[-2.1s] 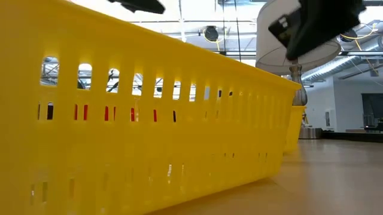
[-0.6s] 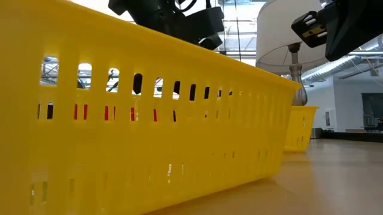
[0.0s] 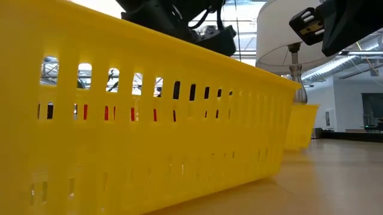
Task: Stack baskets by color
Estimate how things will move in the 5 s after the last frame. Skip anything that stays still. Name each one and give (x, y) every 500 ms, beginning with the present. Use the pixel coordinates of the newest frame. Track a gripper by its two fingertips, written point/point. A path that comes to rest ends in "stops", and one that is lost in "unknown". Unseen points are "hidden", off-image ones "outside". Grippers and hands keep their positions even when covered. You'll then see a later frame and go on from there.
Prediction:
yellow plastic basket: (276, 127) (271, 128) (272, 128) (272, 128) (263, 127) (266, 105) (266, 88) (261, 83) (263, 84) (267, 76) (280, 45)
red plastic basket: (124, 131) (130, 131) stops
left gripper: (229, 119)/(224, 118) (233, 117)/(230, 116) (233, 119)/(230, 118) (233, 121)/(230, 120) (233, 121)/(229, 120) (239, 100)/(236, 99) (242, 82)/(239, 80) (240, 76)/(238, 75) (243, 75)/(241, 74) (218, 75)/(227, 72) (201, 91)/(208, 87)
right gripper: (326, 56)/(323, 52) (300, 57)/(297, 54) (300, 58)/(297, 55) (300, 59)/(296, 55) (289, 51)/(286, 48) (277, 48)/(274, 45) (270, 58)/(265, 53) (266, 71)/(260, 64) (275, 76)/(271, 72) (284, 68)/(280, 65) (299, 38)/(295, 36)

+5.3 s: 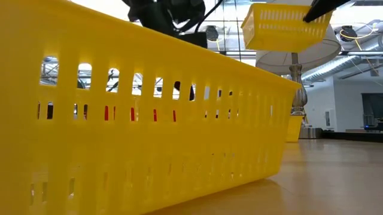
yellow plastic basket: (286, 27) (279, 23) (276, 20) (276, 19) (276, 19) (276, 19) (275, 25) (268, 55) (257, 92) (258, 102) (259, 105)
left gripper: (193, 100)/(197, 96) (172, 115)/(180, 112) (168, 121)/(176, 118) (169, 121)/(176, 119) (173, 120)/(179, 118) (180, 117)/(185, 115) (191, 97)/(196, 93) (179, 78)/(184, 75) (160, 62)/(165, 60) stops
right gripper: (307, 22)/(303, 20) (300, 17)/(296, 15) (297, 14)/(293, 12) (296, 14)/(293, 11) (296, 14)/(293, 11) (296, 14)/(293, 11) (298, 22)/(294, 20) (289, 50)/(286, 47) (277, 83)/(274, 80) (280, 93)/(277, 90) (282, 97)/(279, 94)

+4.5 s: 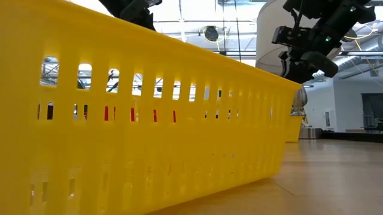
yellow plastic basket: (259, 102) (259, 106) (259, 108) (261, 114) (264, 119) (265, 124) (266, 125) (266, 125) (266, 125) (263, 125) (258, 125)
yellow plastic basket: (267, 129) (267, 129) (267, 129) (267, 129) (267, 129) (267, 129) (267, 129) (267, 129) (266, 129) (263, 129) (258, 129)
left gripper: (162, 61)/(166, 59) (162, 61)/(166, 59) (162, 61)/(166, 59) (162, 61)/(166, 59) (162, 61)/(166, 59) (163, 61)/(167, 58) (167, 59)/(172, 57) (169, 59)/(174, 56) (170, 59)/(174, 56) (172, 59)/(176, 57) (176, 59)/(181, 57)
right gripper: (280, 93)/(277, 90) (282, 97)/(279, 94) (282, 99)/(279, 96) (284, 104)/(281, 101) (286, 108)/(282, 105) (284, 106)/(276, 102) (276, 108)/(264, 102) (270, 121)/(260, 116) (270, 120)/(261, 115) (269, 118)/(260, 113) (267, 118)/(257, 113)

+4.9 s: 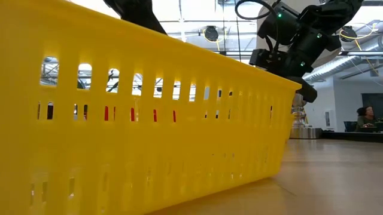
left gripper: (176, 59)/(181, 57) (176, 59)/(181, 57) (177, 59)/(181, 57) (177, 59)/(181, 57) (173, 58)/(176, 56) (155, 54)/(152, 53) (134, 51)/(119, 51) (104, 61)/(65, 58) (109, 94)/(61, 92) (105, 110)/(69, 109) (91, 124)/(79, 123)
right gripper: (267, 118)/(257, 113) (266, 118)/(257, 113) (265, 117)/(256, 112) (259, 108)/(251, 103) (244, 88)/(240, 84) (251, 72)/(247, 69) (255, 58)/(253, 56) (253, 56)/(251, 54) (256, 59)/(254, 57) stops

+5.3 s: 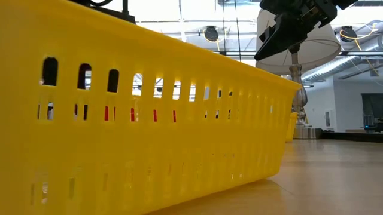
red plastic basket: (133, 131) (130, 117) (130, 70) (125, 44) (119, 47) (117, 51) (116, 61) (119, 87) (120, 101) (120, 102) (119, 105)
left gripper: (89, 124)/(83, 123) (96, 113)/(91, 112) (105, 67)/(100, 66) (109, 40)/(104, 39) (107, 43)/(102, 42) (104, 48)/(99, 47) (102, 59)/(97, 58) (105, 85)/(100, 84) (107, 98)/(102, 96) (107, 99)/(102, 98) (107, 102)/(101, 100)

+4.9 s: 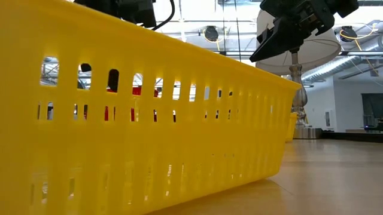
red plastic basket: (119, 103) (119, 111) (119, 117) (120, 123) stops
left gripper: (107, 100)/(102, 99) (107, 107)/(100, 105) (109, 111)/(99, 110) (119, 110)/(95, 109) (122, 100)/(95, 99) (119, 88)/(93, 86) outside outside outside outside outside

